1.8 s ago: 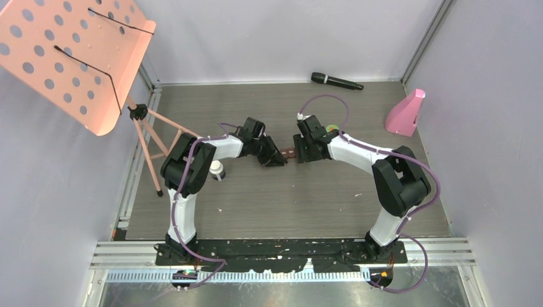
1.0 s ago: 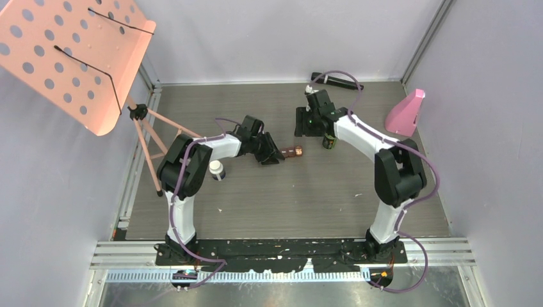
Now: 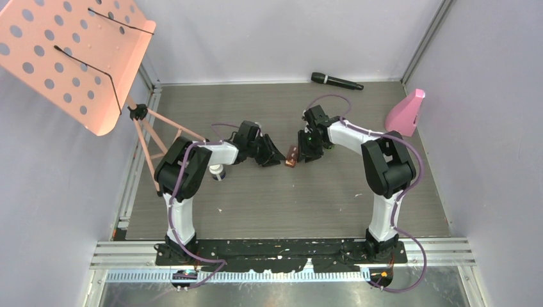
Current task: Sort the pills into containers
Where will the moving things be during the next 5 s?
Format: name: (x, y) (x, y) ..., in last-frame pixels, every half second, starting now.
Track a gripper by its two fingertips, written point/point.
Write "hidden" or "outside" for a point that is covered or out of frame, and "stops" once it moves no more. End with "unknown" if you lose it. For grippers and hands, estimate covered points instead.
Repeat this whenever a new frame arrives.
robot's right gripper: (299, 160)/(305, 160) (295, 150)/(307, 150) (284, 161)/(302, 157) (288, 160)/(304, 157) (293, 159)/(300, 157) (292, 158)/(299, 157) (292, 159)/(297, 157) (295, 156)/(300, 155) (297, 154)/(304, 153) (297, 157)/(304, 156) (297, 158)/(304, 158)

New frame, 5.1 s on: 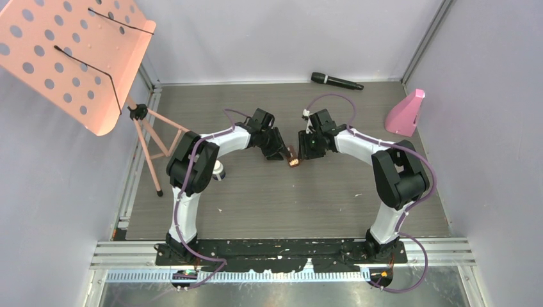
robot's right gripper: (298, 158)/(306, 158) (298, 160)/(305, 159) (296, 162)/(303, 161) (291, 163)/(298, 162) (287, 160)/(295, 161) (286, 159)/(296, 161) (295, 151)/(305, 157) (303, 156)/(309, 159) (297, 155)/(303, 156) (299, 153)/(306, 155) (303, 154)/(310, 155)

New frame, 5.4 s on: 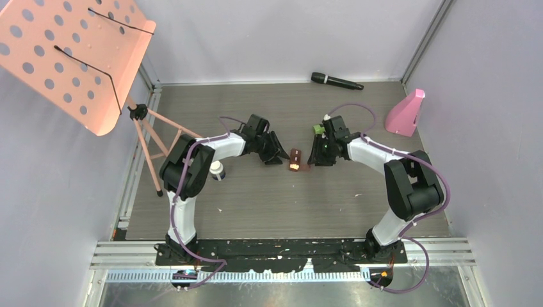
robot's right gripper: (308, 162)/(315, 164) (308, 158)/(316, 160) (312, 157)/(320, 159) (303, 165)/(310, 167) (296, 165)/(304, 168) (293, 165)/(302, 167) stops

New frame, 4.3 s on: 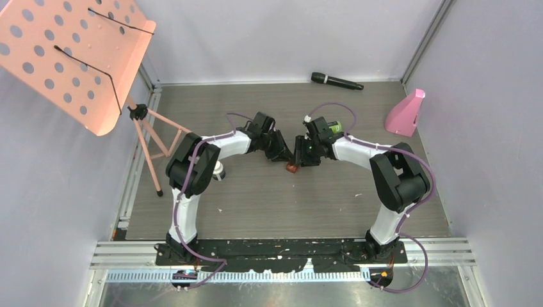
robot's left gripper: (289, 159)/(293, 156) (284, 153)/(288, 151) (282, 162)/(287, 161) (285, 165)/(287, 165) stops

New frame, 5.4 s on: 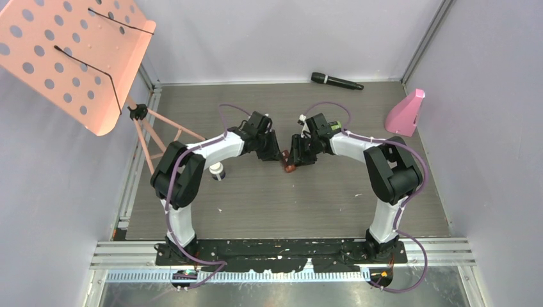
robot's right gripper: (288, 164)/(296, 164) (288, 161)/(301, 162) (290, 164)/(299, 165) (290, 165)/(305, 166) (288, 172)/(305, 167) (294, 165)/(308, 163) (295, 154)/(309, 155) (295, 158)/(305, 159) (295, 159)/(303, 160) (291, 158)/(299, 160) (288, 158)/(295, 161)

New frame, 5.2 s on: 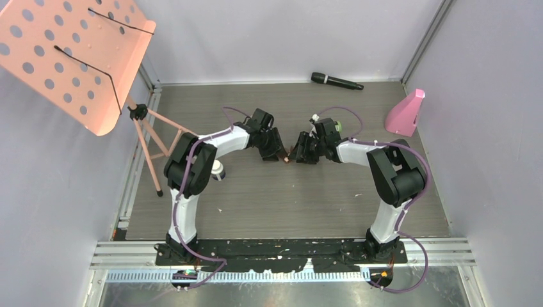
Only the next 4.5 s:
robot's right gripper: (289, 157)/(297, 160) (291, 157)/(299, 160) (291, 156)/(299, 159) (291, 155)/(299, 158) (291, 156)/(300, 157) (288, 157)/(299, 157) (290, 157)/(303, 158) (298, 150)/(311, 153) (291, 162)/(302, 168) (288, 159)/(293, 163)

